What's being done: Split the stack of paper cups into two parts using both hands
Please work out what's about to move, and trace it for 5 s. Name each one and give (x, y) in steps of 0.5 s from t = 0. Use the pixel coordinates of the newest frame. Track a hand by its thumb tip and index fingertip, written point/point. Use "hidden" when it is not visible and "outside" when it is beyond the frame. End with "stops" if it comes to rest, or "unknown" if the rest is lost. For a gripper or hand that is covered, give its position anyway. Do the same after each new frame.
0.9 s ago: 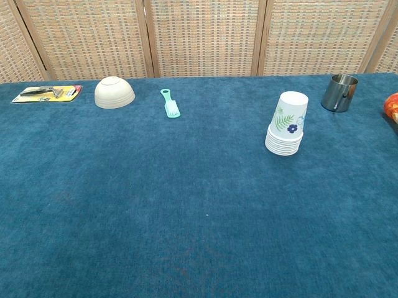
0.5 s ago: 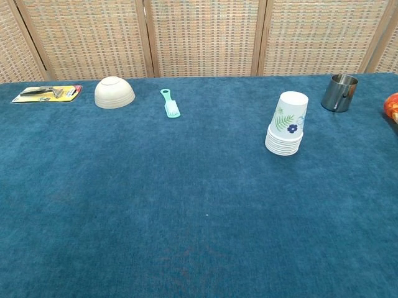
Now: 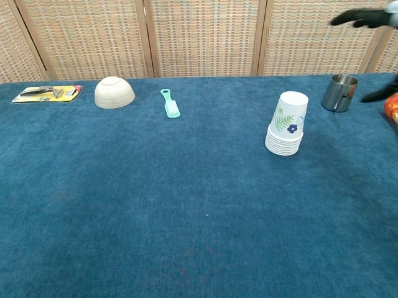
paper cup stack with purple flower: (288, 119) (288, 119) (288, 119) (286, 121) (264, 93) (244, 62) (226, 43) (210, 47) (213, 50) (217, 52) (220, 50)
paper cup stack with green print: (285, 129) (285, 129) (285, 129) (284, 130) (258, 104) (233, 71) (212, 50) (195, 52) (199, 55) (202, 57) (198, 57)
left robot hand: outside outside outside outside outside (48, 74)/(67, 12) (121, 71)/(144, 19) (152, 55)/(169, 9) (160, 49)/(170, 24) (166, 46)/(171, 34) (163, 45)/(167, 34)
right robot hand: (363, 100)/(331, 23) (321, 115)/(296, 58) (294, 124)/(277, 87) (288, 126)/(278, 98) (269, 93)/(268, 63) (251, 52)/(261, 36) (235, 27)/(244, 26) (217, 28)/(227, 32) (221, 32)/(230, 37) (224, 34)/(232, 39) (228, 32)/(235, 37)

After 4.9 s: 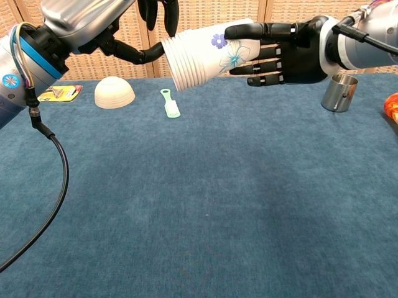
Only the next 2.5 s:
paper cup stack with purple flower: (218, 52) (228, 46) (256, 53) (267, 96) (234, 152) (221, 148)
paper cup stack with green print: (203, 57) (180, 57) (77, 57) (41, 97) (83, 125) (98, 128)
left robot hand: (168, 47)/(172, 35) (143, 41)/(148, 30) (52, 32)/(65, 19) (24, 76)/(34, 68) (22, 101)/(44, 47) outside
right robot hand: (226, 33)/(233, 38) (236, 28)/(243, 34) (263, 38)/(270, 41) (272, 86)/(278, 78) (279, 105)/(277, 79) (361, 91)/(350, 16)

